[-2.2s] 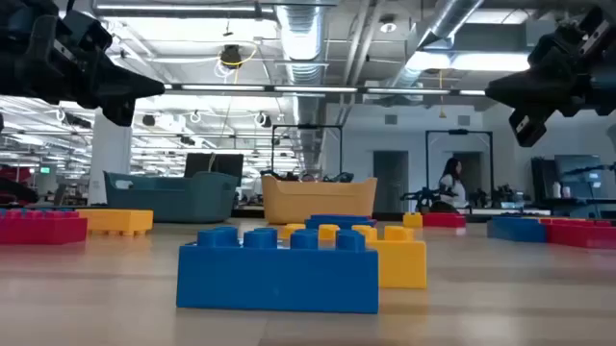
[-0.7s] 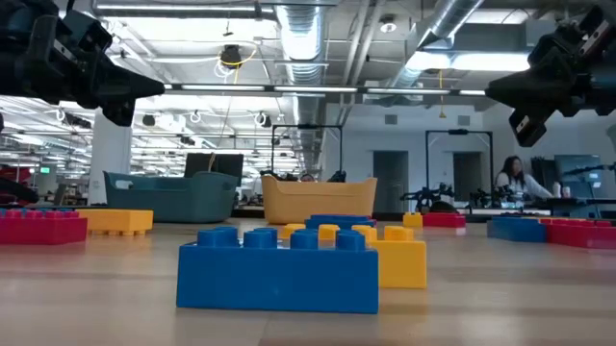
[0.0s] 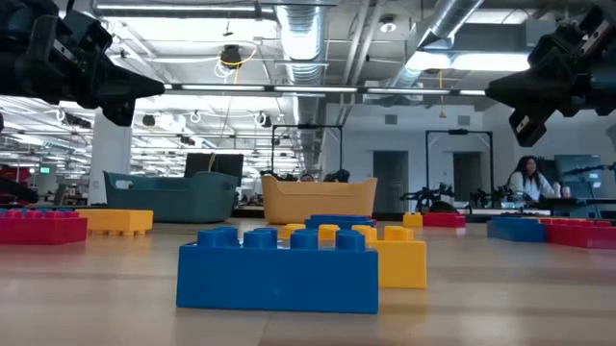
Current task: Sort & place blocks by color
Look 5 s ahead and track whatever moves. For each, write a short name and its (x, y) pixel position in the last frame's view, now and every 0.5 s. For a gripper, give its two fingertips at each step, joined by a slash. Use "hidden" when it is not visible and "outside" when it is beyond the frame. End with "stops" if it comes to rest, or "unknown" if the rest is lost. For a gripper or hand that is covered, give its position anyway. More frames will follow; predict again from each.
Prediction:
robot's right gripper: (489, 89)/(485, 97) (489, 89)/(485, 97) (489, 89)/(485, 97) (489, 89)/(485, 97) (489, 89)/(485, 97) (489, 89)/(485, 97) (489, 89)/(485, 97) (487, 91)/(483, 98) (481, 71)/(478, 78) (474, 110)/(475, 120) (480, 129)/(476, 143)

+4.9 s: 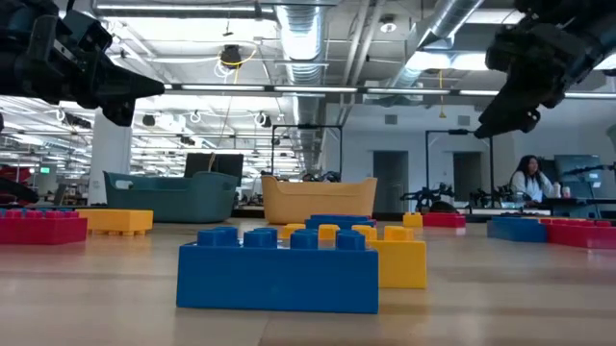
blue building block: (517, 229) (517, 229) (517, 229) (516, 229) (513, 208) (525, 119) (613, 88) hidden hidden hidden hidden
robot's left gripper: (162, 90)/(162, 90) (162, 90)/(162, 90) (162, 90)/(162, 90) (162, 90)/(162, 90) (162, 90)/(162, 90) (162, 90)/(162, 90) (162, 90)/(162, 90) (162, 90)/(162, 90) (162, 90)/(162, 89) (162, 87)/(162, 87) (153, 25)/(153, 25)
robot's right gripper: (479, 123)/(475, 138) (509, 181)/(495, 189) (512, 199)/(489, 209) (515, 233)/(487, 225) (511, 234)/(494, 229) (533, 83)/(502, 118) outside outside outside outside outside

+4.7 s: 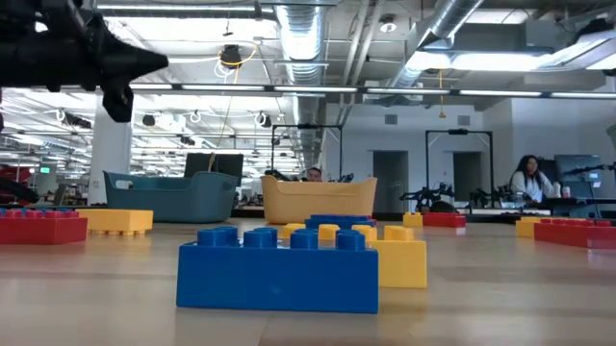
yellow building block: (114, 221) (114, 221) (114, 221) (114, 221) (114, 221) (114, 221) (114, 221) (137, 209) (230, 163) (301, 129) hidden
robot's left gripper: (167, 61)/(167, 61) (168, 53)/(168, 53) (195, 105)/(194, 100) (199, 118)/(195, 100) (184, 120)/(172, 101) (165, 185)/(152, 175) (131, 237)/(112, 239) (150, 222)/(140, 225) (291, 125)/(291, 124) (305, 138)/(311, 136) (309, 91)/(322, 82)
robot's right gripper: outside outside outside outside/(432, 6) outside/(436, 4) outside outside outside outside outside outside

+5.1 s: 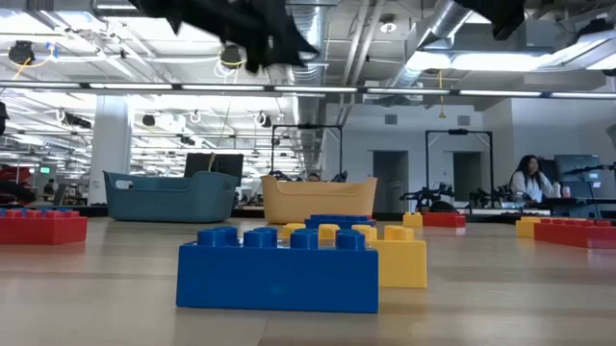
robot's left gripper: (308, 62)/(319, 50) outside outside outside outside outside outside outside stops
robot's right gripper: outside outside outside/(443, 6) outside/(438, 18) outside/(433, 25) outside/(433, 25) outside/(433, 25) outside/(433, 25) outside/(433, 25) outside/(433, 25) outside/(430, 37)

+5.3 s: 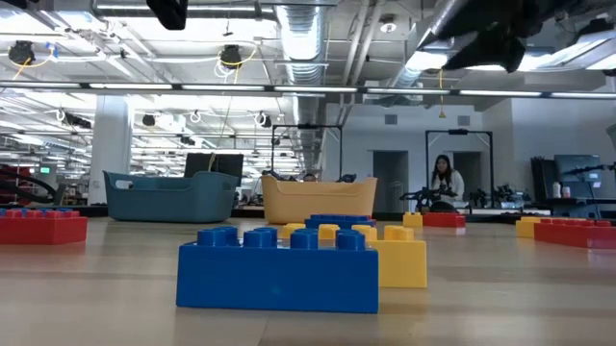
red building block: (577, 234) (577, 234) (577, 234) (577, 234) (562, 233) (523, 205) (425, 108) (350, 13) (348, 11) (324, 18) (213, 101)
robot's left gripper: outside outside outside outside outside outside outside (310, 14)/outside (358, 7)/outside (335, 12)/outside (195, 110)/(202, 110)
robot's right gripper: (438, 43)/(444, 71) (525, 138)/(538, 146) (555, 178)/(576, 182) (569, 211)/(594, 214) (564, 236)/(586, 236) (559, 235)/(569, 237) (401, 65)/(403, 82) (347, 25)/(348, 46) (350, 7)/(348, 31) outside/(355, 40) (368, 1)/(363, 47)

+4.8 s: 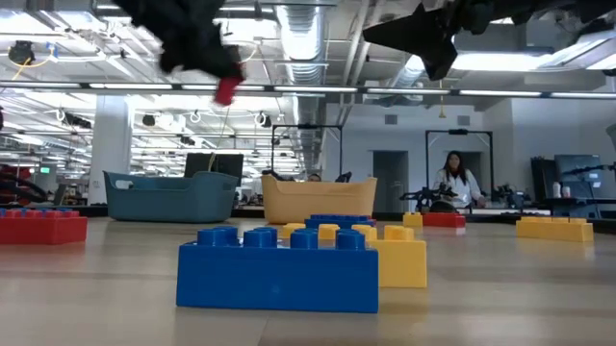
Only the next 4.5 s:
red building block: (229, 84) (190, 128) (192, 158) (181, 177) hidden hidden hidden hidden hidden hidden
robot's left gripper: (235, 84)/(241, 81) (184, 129)/(191, 130) (200, 155)/(207, 155) (188, 173)/(199, 173) (213, 108)/(223, 102) (204, 32)/(203, 20) (206, 44)/(204, 34) (212, 26)/(209, 15) (213, 26)/(209, 14) (213, 32)/(209, 20)
robot's right gripper: outside/(365, 40) outside/(363, 46) (371, 6)/(365, 52) (373, 5)/(367, 51) (373, 15)/(368, 59) (360, 36)/(364, 72) (351, 66)/(364, 97) (346, 62)/(354, 84) (368, 109)/(377, 130) (382, 130)/(391, 137)

